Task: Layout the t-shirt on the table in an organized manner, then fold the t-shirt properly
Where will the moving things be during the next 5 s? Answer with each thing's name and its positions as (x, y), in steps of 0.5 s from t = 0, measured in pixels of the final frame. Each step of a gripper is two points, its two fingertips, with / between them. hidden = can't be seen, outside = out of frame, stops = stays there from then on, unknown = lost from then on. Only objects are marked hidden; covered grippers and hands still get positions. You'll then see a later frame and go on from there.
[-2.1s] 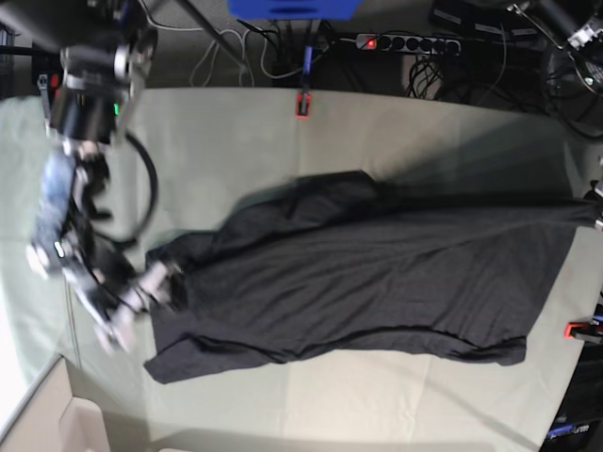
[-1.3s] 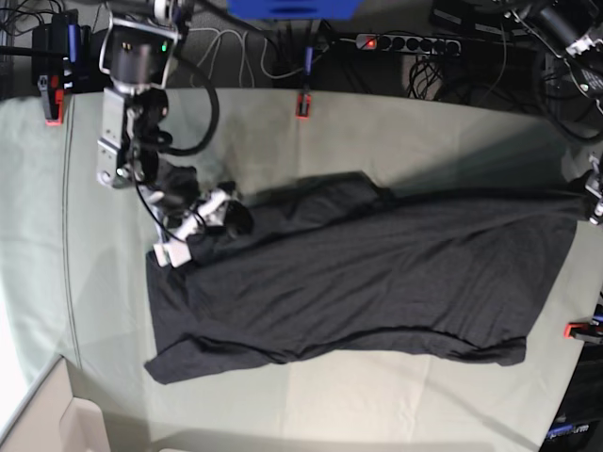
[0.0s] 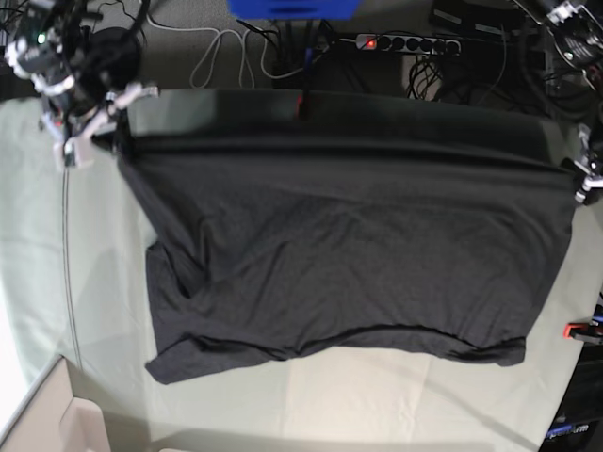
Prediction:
dark grey t-shirt: (345, 250) (347, 258) (351, 269) (351, 268) (351, 268) (350, 266) (344, 260) stops
robot's left gripper: (584, 199)/(584, 200) (595, 228)/(595, 229) (589, 236)/(589, 237) (588, 226)/(588, 227) (583, 216)/(579, 224) (584, 216)/(581, 224) (580, 164)/(566, 197) (573, 163)/(555, 191) (560, 176)/(547, 195) (561, 175)/(548, 193) (558, 178)/(551, 187)
robot's right gripper: (124, 151)/(123, 152) (157, 229)/(155, 230) (216, 234)/(212, 235) (208, 210)/(182, 219) (193, 198)/(170, 201) (200, 175)/(198, 175) (159, 163)/(157, 163) (165, 153)/(163, 154) stops

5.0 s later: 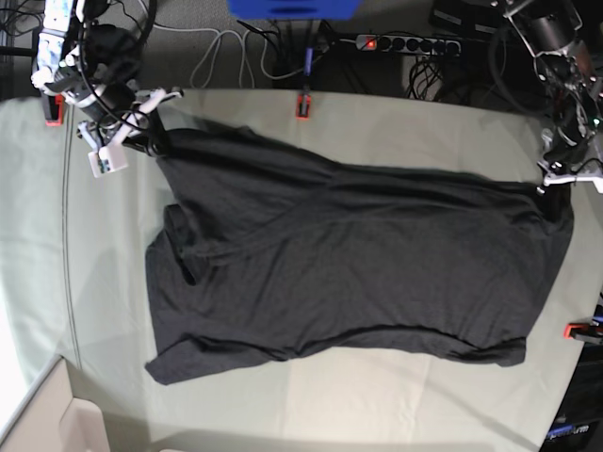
dark grey t-shirt: (341, 257) (341, 256) (340, 252) (337, 246) (336, 255) (318, 312) (285, 391) (251, 419) (239, 374) (274, 300) (274, 285)
robot's left gripper: (557, 179)/(551, 187) (567, 176)/(557, 190) (571, 190)/(570, 190) outside outside (589, 369)/(589, 369) outside outside (555, 358)/(555, 358) (556, 202)/(555, 202) (577, 167)/(577, 167)
robot's right gripper: (165, 150)/(163, 151) (165, 149)/(163, 150) (146, 146)/(144, 146) (85, 138)/(83, 139) (69, 161)/(67, 161) (35, 330)/(33, 330) outside outside (16, 322)/(14, 321) (53, 183)/(51, 183) (31, 157)/(29, 156)

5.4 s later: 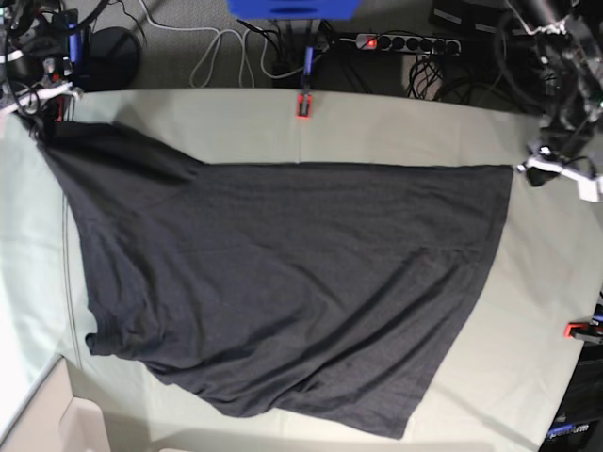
dark grey t-shirt: (275, 273) (275, 273) (275, 273) (292, 247) (300, 230) stops
robot's left gripper: (531, 181)/(527, 183) (522, 185)/(498, 197) (509, 183)/(508, 183) (577, 159)/(576, 160) (547, 152)/(547, 152) (540, 139)/(530, 145) (600, 236)/(579, 253) (488, 347)/(461, 359) (487, 300)/(458, 310) (494, 291)/(487, 294) (503, 287)/(502, 287)
robot's right gripper: (47, 136)/(45, 136) (45, 130)/(43, 130) (41, 132)/(39, 131) (43, 120)/(41, 120) (46, 110)/(44, 109) (47, 91)/(28, 86) (11, 153)/outside (13, 132)/outside stops

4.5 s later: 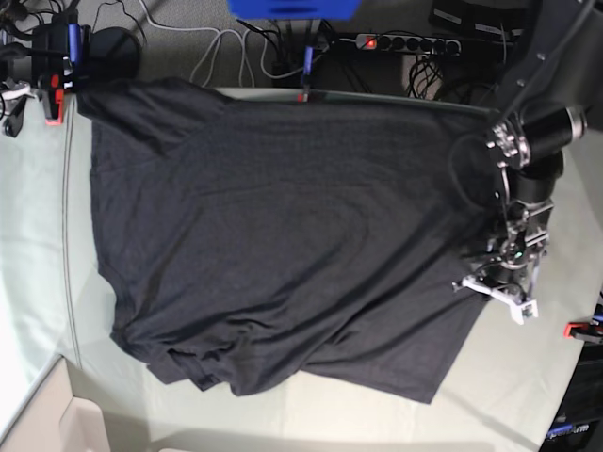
robot's left gripper: (494, 291)/(487, 294) (503, 287)/(502, 287) (538, 275)/(538, 276) (550, 261)/(523, 281) (560, 178)/(528, 199) (547, 135)/(516, 158) (522, 148)/(510, 155) (506, 145)/(504, 146) (530, 141)/(527, 142) (529, 141)/(527, 142) (561, 155)/(559, 156)
robot's right gripper: (15, 130)/outside (14, 129)/outside (22, 136)/(3, 129) (48, 171)/(27, 167) (54, 154)/(32, 151) (58, 148)/(37, 145) (36, 118)/(15, 113) (80, 108)/(59, 105) (100, 101)/(80, 97) (105, 104)/(91, 102) (59, 126)/(58, 126)

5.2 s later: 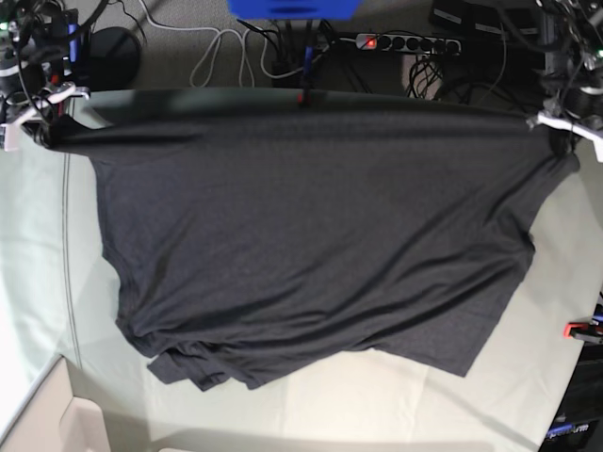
dark grey t-shirt: (310, 234) (311, 230) (312, 234) (312, 247) (312, 251) (311, 244) (311, 237) (309, 247) (308, 254) stops
robot's left gripper: (561, 150)/(559, 151) (569, 150)/(567, 151) (582, 167)/(579, 168) (571, 188)/(569, 189) (581, 202)/(579, 203) (586, 176)/(584, 177) (569, 177)/(566, 178) (555, 210)/(553, 211) (549, 225)/(547, 227) (530, 236)/(528, 237) (555, 224)/(518, 245)
robot's right gripper: (47, 138)/(45, 138) (43, 127)/(41, 126) (49, 135)/(48, 135) (58, 152)/(57, 152) (40, 163)/(39, 163) (37, 126)/(36, 126) (48, 131)/(46, 131) (57, 161)/(56, 161) (63, 195)/(62, 195) (75, 199)/(74, 198) (80, 199)/(58, 196)

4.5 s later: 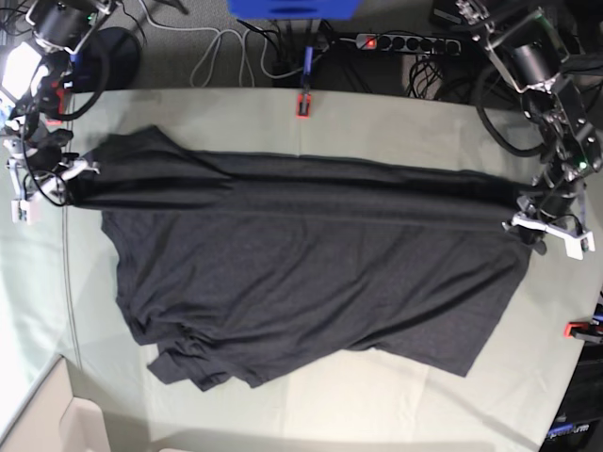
robot's left gripper: (530, 237)/(527, 239) (553, 225)/(518, 244) (563, 191)/(529, 219) (564, 194)/(532, 223) (549, 200)/(541, 207) (544, 202)/(543, 202) (545, 198)/(544, 199) (545, 198)/(544, 199) (545, 198)/(544, 199) (547, 194)/(541, 199) (552, 190)/(538, 202)
robot's right gripper: (75, 198)/(74, 198) (78, 199)/(59, 197) (92, 149)/(64, 144) (117, 155)/(89, 152) (105, 168)/(79, 165) (80, 158)/(78, 157) (84, 190)/(82, 190) (124, 252)/(121, 252) (139, 271)/(137, 271) (178, 250)/(157, 252) (117, 187)/(89, 187)

